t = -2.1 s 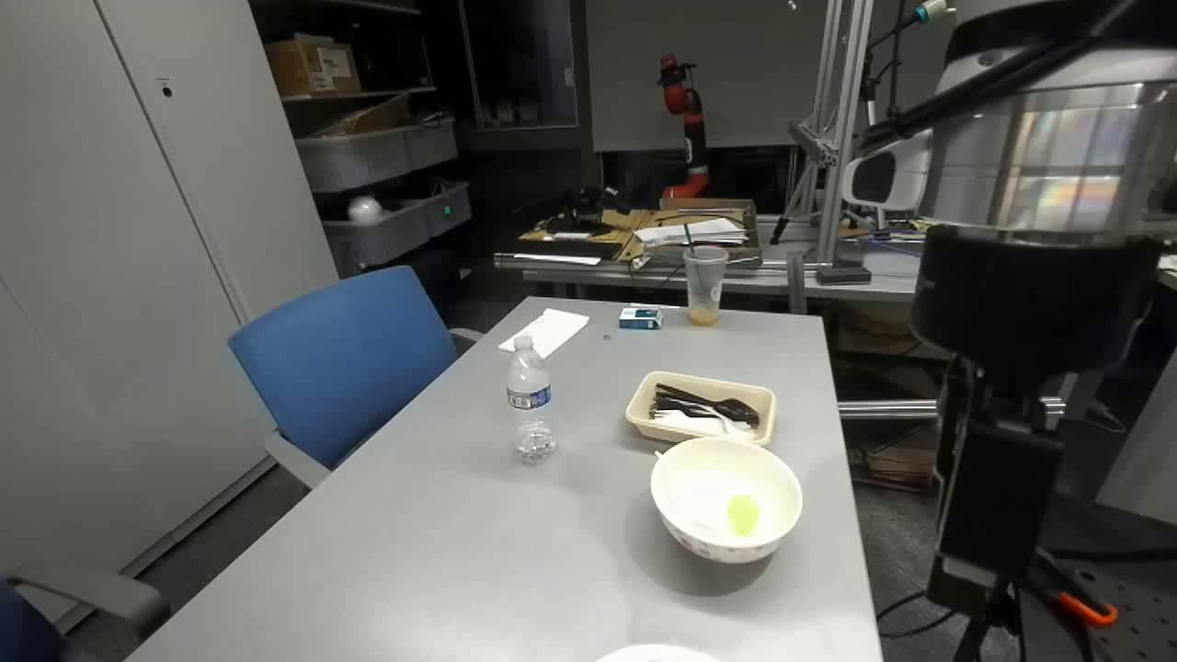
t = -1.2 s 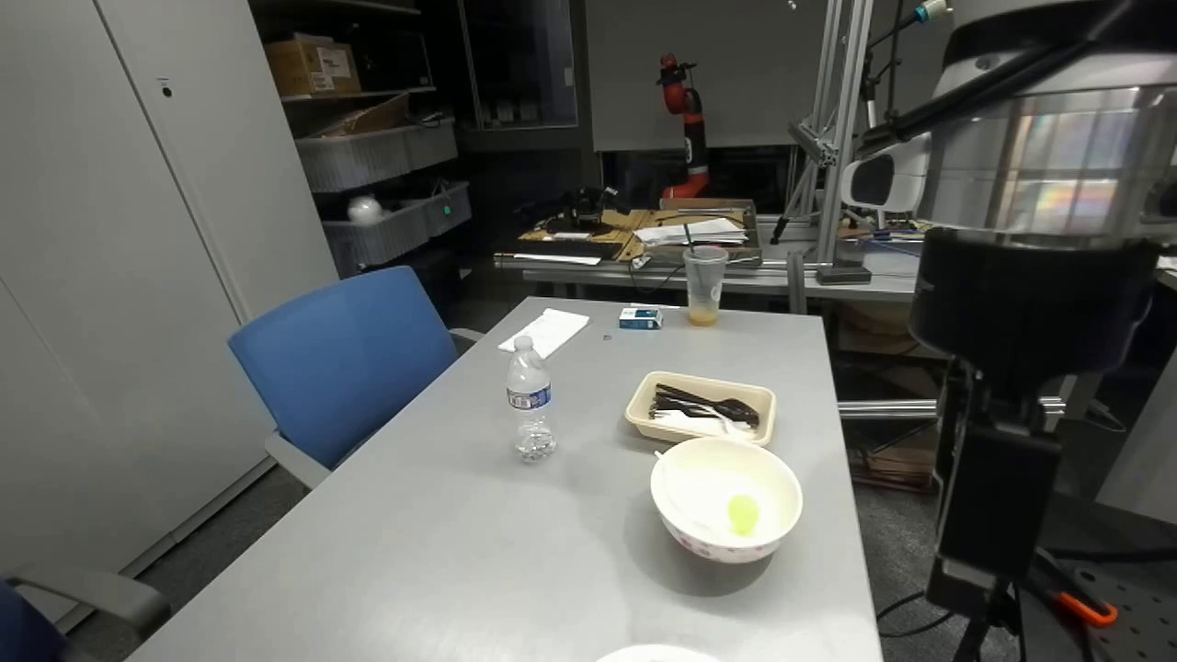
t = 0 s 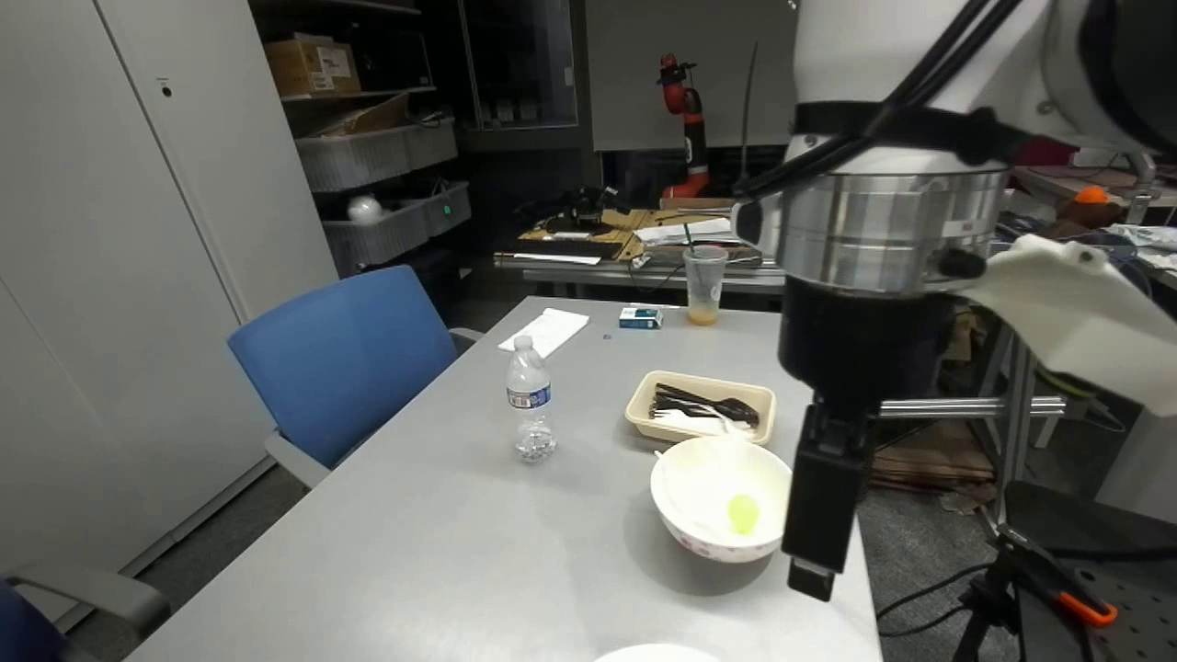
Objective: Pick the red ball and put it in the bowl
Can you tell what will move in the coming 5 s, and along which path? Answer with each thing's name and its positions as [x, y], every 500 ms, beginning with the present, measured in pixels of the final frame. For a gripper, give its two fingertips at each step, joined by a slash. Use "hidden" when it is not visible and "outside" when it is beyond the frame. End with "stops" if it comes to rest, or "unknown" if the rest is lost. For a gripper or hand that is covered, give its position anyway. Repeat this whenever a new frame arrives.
gripper: [831, 487]/[810, 580] [750, 523]/[719, 617] [707, 567]/[670, 660] [703, 599]/outside [699, 599]/outside [683, 574]/outside [663, 581]/outside [635, 610]/outside [640, 626]/outside [643, 617]/outside [650, 626]/outside

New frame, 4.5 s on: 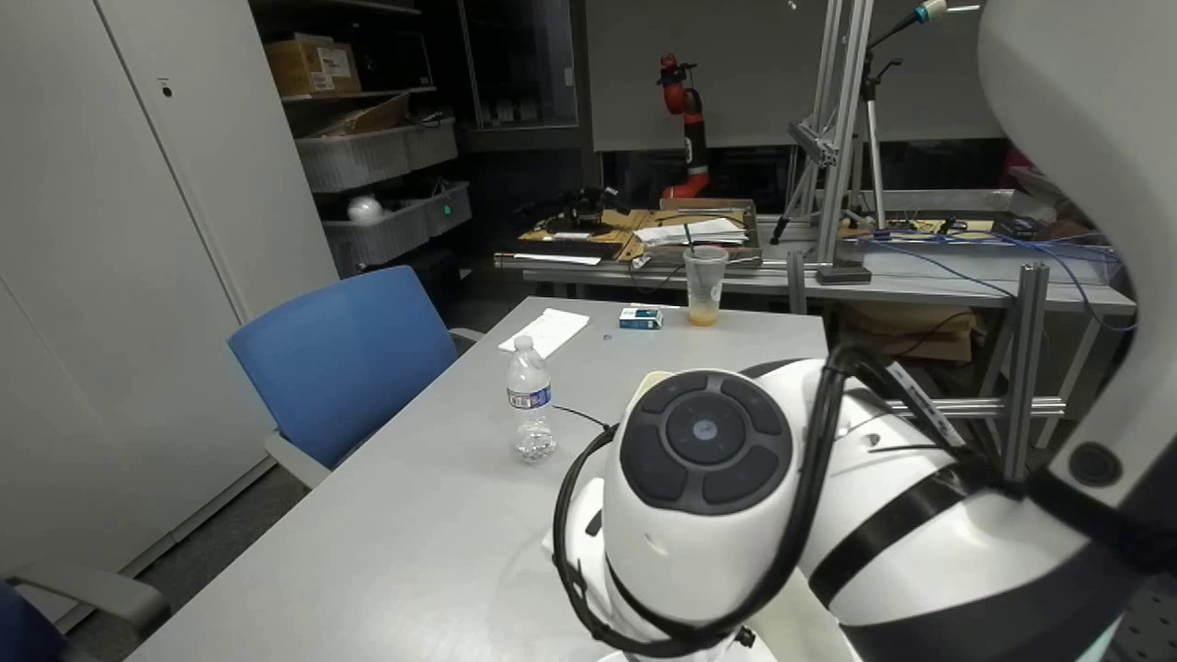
red ball: hidden hidden hidden hidden hidden hidden hidden hidden [633, 601] [642, 561] [649, 550]
gripper: [642, 617]/outside [650, 626]/outside [650, 625]/outside [648, 633]/outside [639, 653]/outside outside outside [620, 654]/outside [621, 579]/[636, 622] [641, 531]/[652, 572] [643, 530]/[654, 571]

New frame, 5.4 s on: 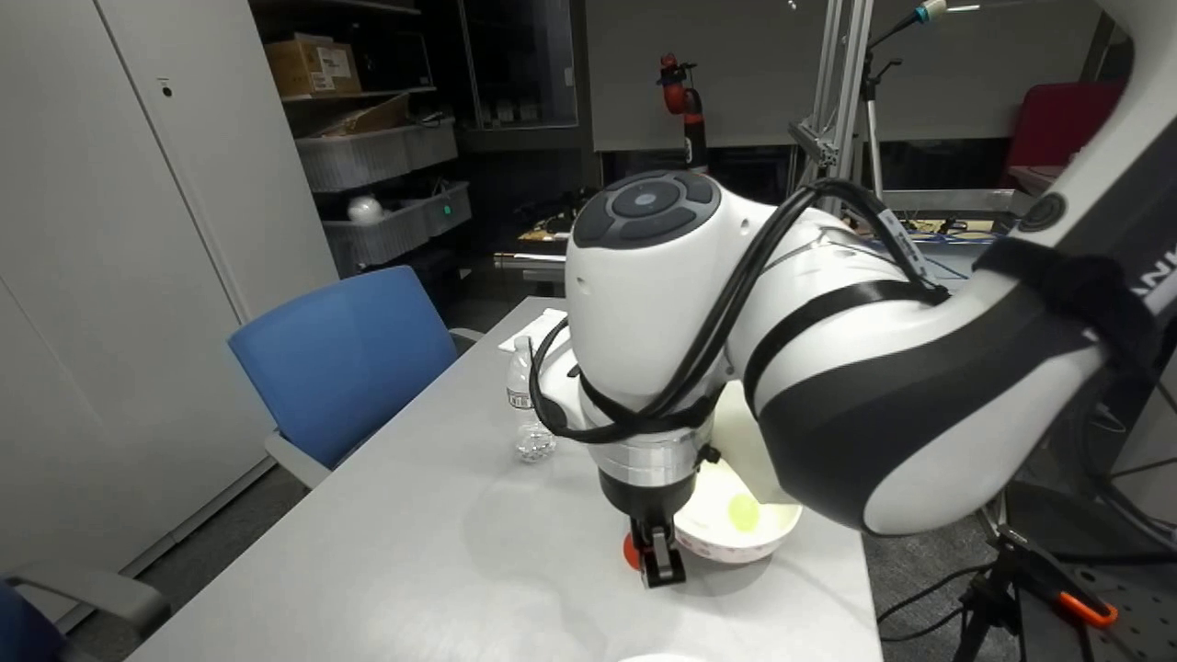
red ball: [645, 550] [645, 498] [645, 480] [645, 480] [665, 456] [687, 434] [722, 457] [731, 484] [718, 489] [728, 496] [729, 509]
yellow-green ball: [743, 511] [743, 511] [743, 511] [743, 511] [743, 511] [743, 511] [743, 511] [754, 514] [771, 524] stops
gripper: [642, 530]/[651, 572] [647, 486]/[646, 522] [651, 469]/[642, 502] [652, 468]/[641, 501] [660, 456]/[648, 487] [695, 424]/[681, 449] [731, 449]/[717, 472] [746, 481]/[728, 501] [771, 505]/[742, 538] [787, 516]/[748, 559] [774, 503]/[735, 544]

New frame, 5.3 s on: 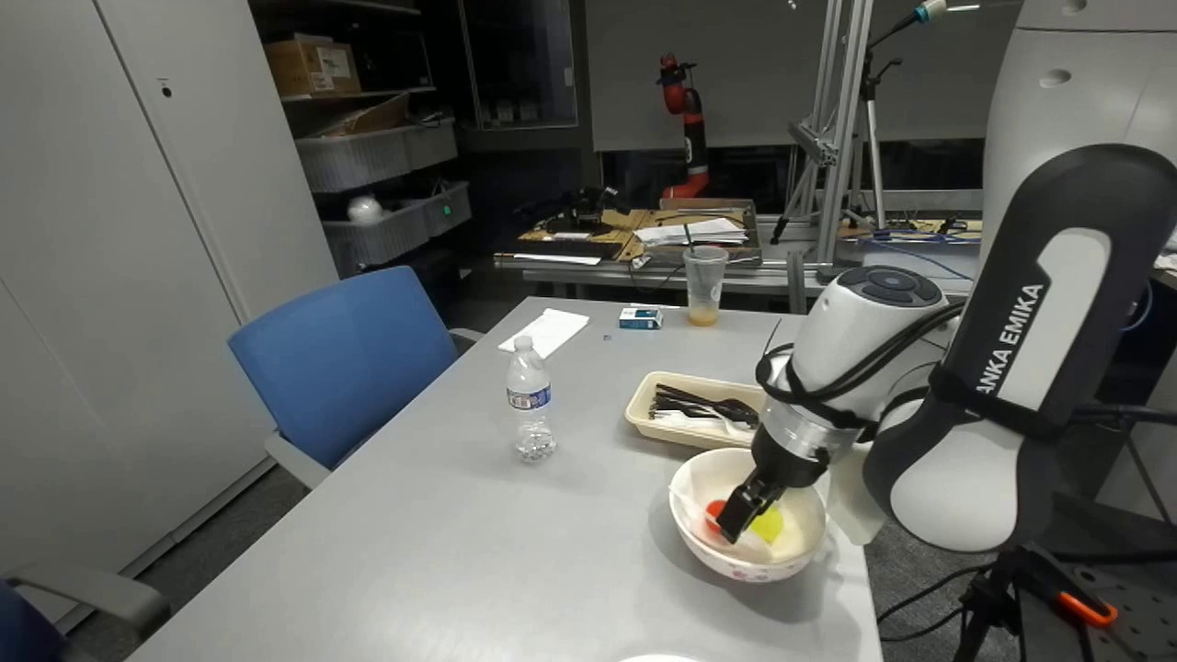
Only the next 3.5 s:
gripper: [768, 498]/[729, 538] [759, 497]/[720, 536] [759, 497]/[720, 536] [750, 476]/[710, 513] [747, 464]/[706, 500] stops

